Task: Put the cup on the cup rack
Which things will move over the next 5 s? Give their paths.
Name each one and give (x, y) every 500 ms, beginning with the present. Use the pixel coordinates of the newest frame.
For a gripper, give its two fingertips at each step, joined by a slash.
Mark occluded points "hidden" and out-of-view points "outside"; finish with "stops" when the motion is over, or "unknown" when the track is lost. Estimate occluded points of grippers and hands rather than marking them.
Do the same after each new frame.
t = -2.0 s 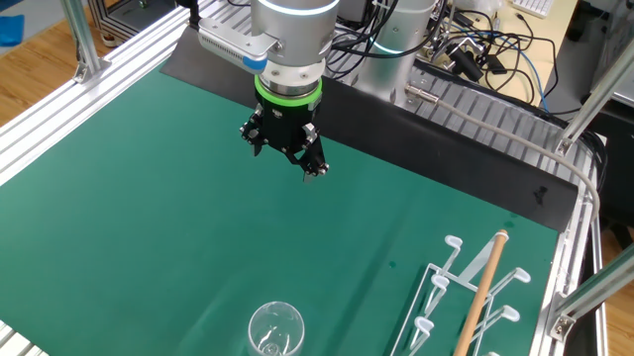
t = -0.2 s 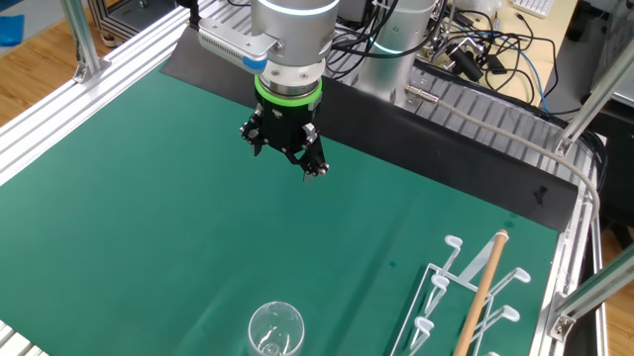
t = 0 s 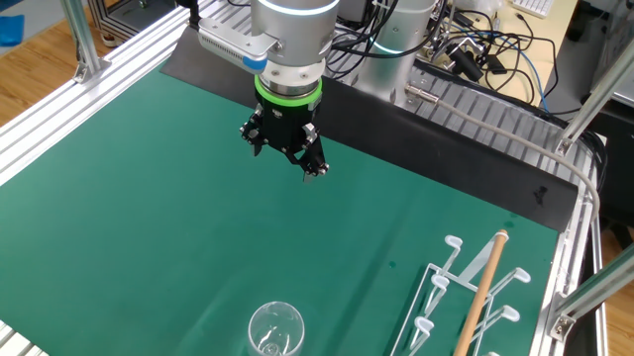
gripper: (307, 179)/(258, 153) (305, 181)/(269, 160) (299, 182)/(287, 172) (303, 187)/(303, 187) (302, 191)/(302, 191) (308, 194)/(308, 194) stops

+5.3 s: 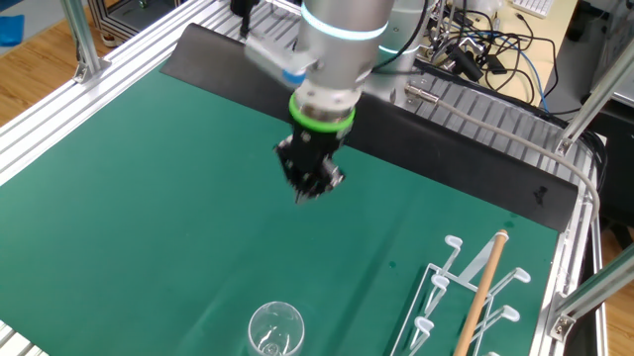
gripper: (300, 204)/(300, 204) (290, 222)/(290, 222) (275, 233)/(275, 233) (276, 229)/(275, 228) (268, 250)/(256, 233) (264, 267)/(238, 226) (257, 278)/(228, 232) (252, 284)/(227, 238) (268, 292)/(249, 251) (266, 298)/(248, 259) (272, 296)/(255, 258)

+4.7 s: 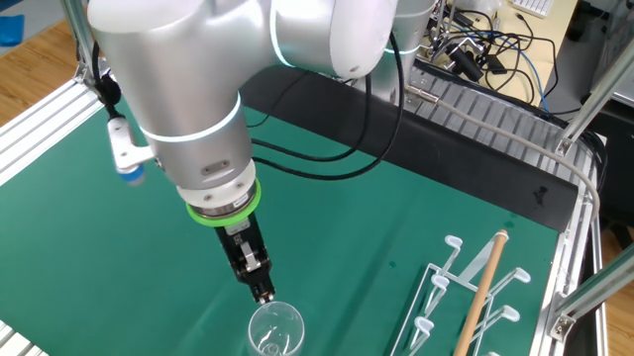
clear wine glass: (275, 331) (275, 331) (275, 331) (275, 330) (271, 327) (280, 326) (289, 325) (297, 323) (304, 317) (308, 310) (312, 303)
gripper: (265, 299)/(247, 260) (274, 298)/(257, 259) (275, 303)/(258, 264) (274, 311)/(261, 280) (280, 309)/(271, 289) (274, 305)/(273, 302) (279, 301)/(278, 299) (285, 299)/(284, 296) (292, 291)/(291, 288) (297, 280)/(295, 278) (300, 274)/(299, 272)

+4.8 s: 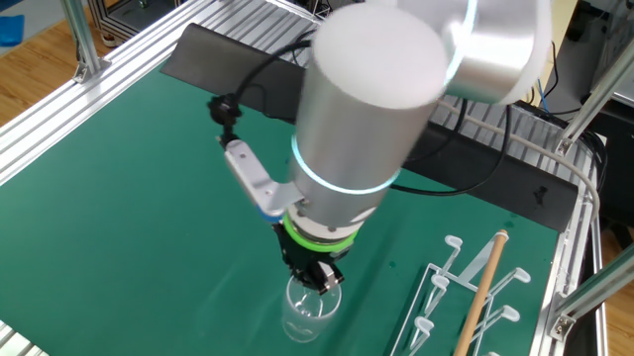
clear wine glass: (311, 306) (313, 300) (311, 298) (309, 299) (306, 300) (301, 304) (297, 306) (295, 306) (298, 304) (305, 305) (308, 308)
gripper: (300, 276)/(298, 274) (302, 273)/(300, 270) (301, 272)/(299, 270) (299, 274)/(298, 272) (297, 274)/(296, 272) (294, 275)/(293, 273) (292, 277)/(290, 275) (291, 280)/(290, 278) (294, 278)/(292, 276) (298, 283)/(291, 270) (310, 293)/(286, 251)

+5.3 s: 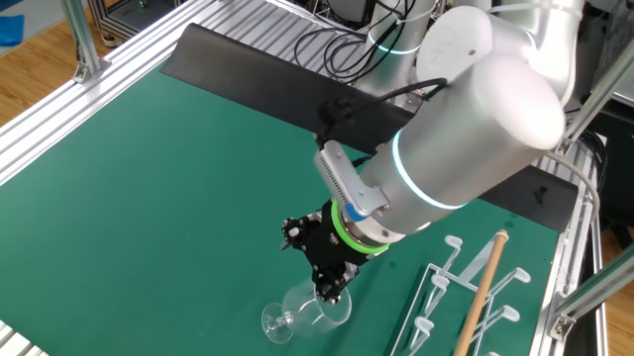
gripper: (312, 292)/(287, 250) (313, 280)/(293, 249) (317, 281)/(298, 251) (316, 284)/(297, 253) (318, 280)/(299, 251) (317, 280)/(299, 251) (319, 280)/(302, 250) (320, 278)/(303, 249) (320, 277)/(303, 248) (321, 278)/(302, 249) (317, 274)/(305, 255)

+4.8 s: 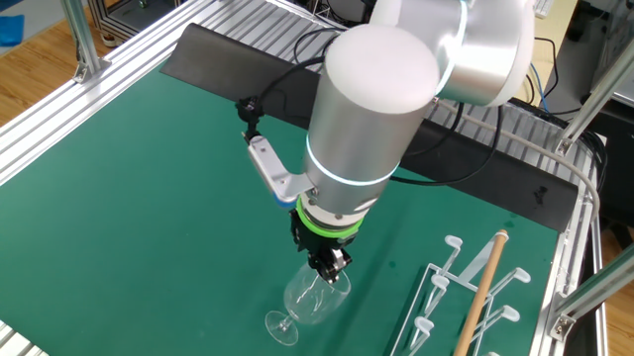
clear wine glass: (311, 299) (309, 298) (313, 299) (317, 300) (312, 306) (308, 308) (310, 310) stops
gripper: (320, 277)/(303, 249) (318, 272)/(306, 254) (324, 275)/(312, 252) (332, 276)/(315, 247) (341, 270)/(325, 242) (340, 267)/(326, 244) (331, 275)/(314, 246) stops

